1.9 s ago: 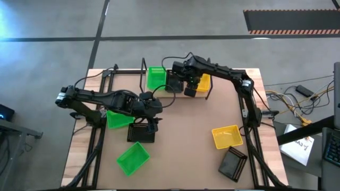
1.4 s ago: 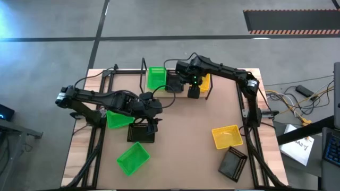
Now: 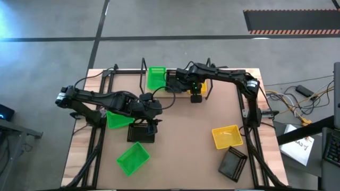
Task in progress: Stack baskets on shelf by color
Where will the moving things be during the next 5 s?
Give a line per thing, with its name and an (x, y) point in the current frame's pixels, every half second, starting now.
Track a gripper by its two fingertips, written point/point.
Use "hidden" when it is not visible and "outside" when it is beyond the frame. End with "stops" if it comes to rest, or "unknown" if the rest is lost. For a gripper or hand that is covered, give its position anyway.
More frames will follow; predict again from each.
robot's left gripper: (161, 111)/(162, 119) (161, 111)/(162, 119) (154, 110)/(155, 118) (148, 112)/(150, 120) (159, 117)/(159, 125) (162, 120)/(162, 127) stops
robot's right gripper: (195, 91)/(195, 91) (195, 93)/(195, 88) (181, 101)/(182, 97) (186, 142)/(186, 140) (218, 183)/(220, 178) (224, 184)/(227, 178) (226, 179)/(228, 175) (227, 179)/(227, 179) (214, 183)/(214, 183) (225, 184)/(226, 181) (224, 184)/(225, 179)

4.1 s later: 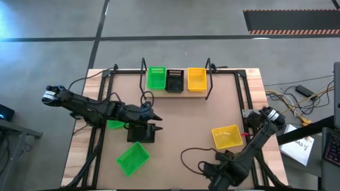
black basket: (231, 166) (230, 165) (229, 164) (227, 165) (223, 170) (218, 176) (200, 138) (179, 89) (178, 83) stops
robot's left gripper: (162, 120)/(162, 128) (162, 121)/(162, 128) (162, 121)/(162, 128) (162, 121)/(162, 128) (162, 121)/(162, 128) (161, 119)/(161, 127) (152, 113)/(151, 121) (147, 112)/(147, 120) (150, 115)/(151, 122) stops
robot's right gripper: (216, 179)/(216, 179) (226, 183)/(226, 179) (225, 184)/(226, 180) (228, 186)/(229, 180) (229, 182)/(229, 181) outside (198, 165)/(198, 165) (176, 102)/(176, 102) (173, 85)/(173, 85) (177, 88)/(177, 88) (178, 87)/(178, 85)

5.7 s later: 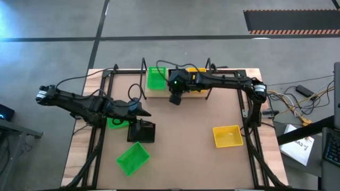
green basket: (133, 159) (133, 159) (133, 159) (133, 159) (133, 159) (133, 159) (133, 159) (138, 161) (154, 157) (164, 103) (158, 74)
robot's left gripper: (151, 115)/(152, 122) (151, 115)/(152, 122) (147, 115)/(148, 122) (117, 124)/(120, 129) (117, 133)/(120, 139) (122, 152)/(125, 157) (127, 151)/(130, 154) (132, 156)/(132, 156) (146, 152)/(146, 152) (158, 92)/(158, 92) (150, 71)/(150, 71)
robot's right gripper: (172, 89)/(173, 85) (174, 87)/(174, 87) (172, 88)/(172, 88) (181, 121)/(181, 121) (184, 124)/(184, 124) (184, 123)/(184, 123) (187, 122)/(187, 122) (193, 117)/(193, 117) (206, 110)/(206, 110) (208, 108)/(208, 108) (201, 109)/(201, 109)

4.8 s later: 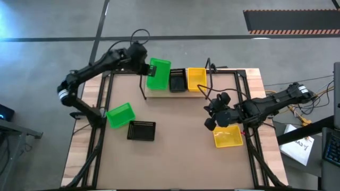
black basket: (141, 131) (141, 131) (141, 131) (141, 131) (141, 131) (141, 131) (141, 131) (141, 131) (141, 131) (146, 131) (162, 136)
robot's left gripper: (150, 72)/(150, 72) (150, 71)/(150, 71) (150, 75)/(150, 75) (149, 73)/(152, 74) (163, 89)/(165, 92) (148, 124)/(150, 127) (148, 136)/(150, 137) (154, 133)/(157, 133) (153, 134)/(158, 134) (159, 137)/(159, 137) (168, 142)/(168, 142)
robot's right gripper: (204, 108)/(204, 108) (198, 110)/(198, 110) (198, 110)/(198, 110) (198, 110)/(198, 110) (198, 115)/(198, 115) (201, 120)/(201, 120) stops

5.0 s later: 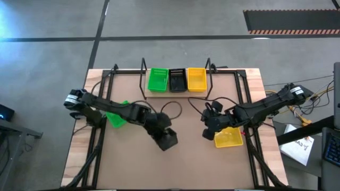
black basket: (162, 136) (171, 100) (176, 81) stops
yellow basket: (228, 136) (228, 136) (228, 136) (228, 136) (228, 136) (228, 136) (228, 136) (228, 136) (228, 136) (227, 137) (217, 118)
robot's left gripper: (168, 142)/(168, 142) (175, 106)/(175, 106) (176, 85)/(176, 85) (178, 86)/(178, 86) (178, 86)/(178, 88) (177, 80)/(179, 85) (180, 87)/(180, 87) (179, 82)/(180, 82) (171, 86)/(171, 86) (169, 94)/(169, 94) (167, 98)/(167, 98)
robot's right gripper: (201, 120)/(201, 120) (205, 125)/(205, 125) (203, 119)/(203, 119) (201, 118)/(201, 118) (201, 116)/(201, 116) (202, 114)/(202, 114) (201, 110)/(201, 110) (202, 117)/(202, 117) (211, 137)/(214, 136) (209, 141)/(213, 139) (200, 143)/(200, 143)

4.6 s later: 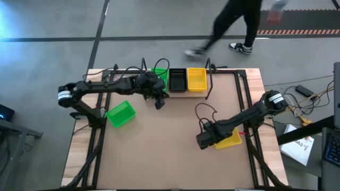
yellow basket: (226, 137) (214, 113) (202, 89) (198, 78) stops
robot's left gripper: (169, 95)/(169, 95) (165, 98)/(165, 98) (159, 103)/(159, 103) (160, 105)/(161, 105) (162, 104)/(162, 104) (162, 105)/(162, 105) (162, 105)/(162, 105) (162, 105)/(162, 105) (163, 100)/(163, 100) (142, 111)/(142, 111) (124, 125)/(124, 125)
robot's right gripper: (210, 142)/(213, 141) (195, 141)/(195, 141) (190, 104)/(190, 104) (197, 87)/(197, 87) (198, 87)/(198, 87) (196, 89)/(196, 85) (196, 90)/(196, 87) (196, 90)/(196, 89) (196, 90)/(196, 86) (187, 87)/(188, 83) (183, 96)/(183, 93)

